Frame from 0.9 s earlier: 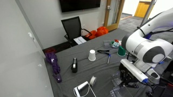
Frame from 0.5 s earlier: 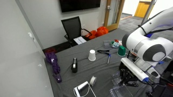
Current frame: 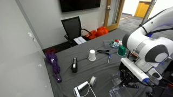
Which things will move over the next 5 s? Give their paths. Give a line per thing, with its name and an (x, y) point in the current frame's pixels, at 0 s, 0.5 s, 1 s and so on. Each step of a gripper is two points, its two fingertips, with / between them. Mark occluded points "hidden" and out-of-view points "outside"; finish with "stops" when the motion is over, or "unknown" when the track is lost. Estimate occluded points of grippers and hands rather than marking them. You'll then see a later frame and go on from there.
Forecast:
clear plastic container: (120, 94) (124, 96) (127, 96) hidden (121, 96) (108, 86) (106, 81) (108, 80) (114, 77) (120, 75) (124, 74)
gripper: (121, 87)/(121, 86) (125, 88)/(124, 88) (128, 90)/(128, 89) (131, 96)/(130, 95) (124, 92)/(123, 92) (112, 78)/(111, 77) (112, 76)/(112, 76) (114, 75)/(114, 75) (121, 74)/(121, 74) (126, 72)/(126, 72) (132, 72)/(132, 72)

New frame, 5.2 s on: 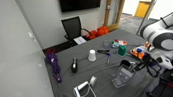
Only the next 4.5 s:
clear plastic container: (125, 74) (123, 74) (123, 74) (123, 75) (122, 76) (121, 77) (121, 78) stops
gripper: (133, 72)/(133, 72) (130, 72)/(131, 72) (130, 72)/(131, 72) (131, 73)/(131, 73) (129, 74)/(130, 74) (130, 75)/(130, 75) (130, 76)/(131, 76) (128, 75)/(132, 74) (127, 73)/(134, 71) (120, 70)/(127, 72)

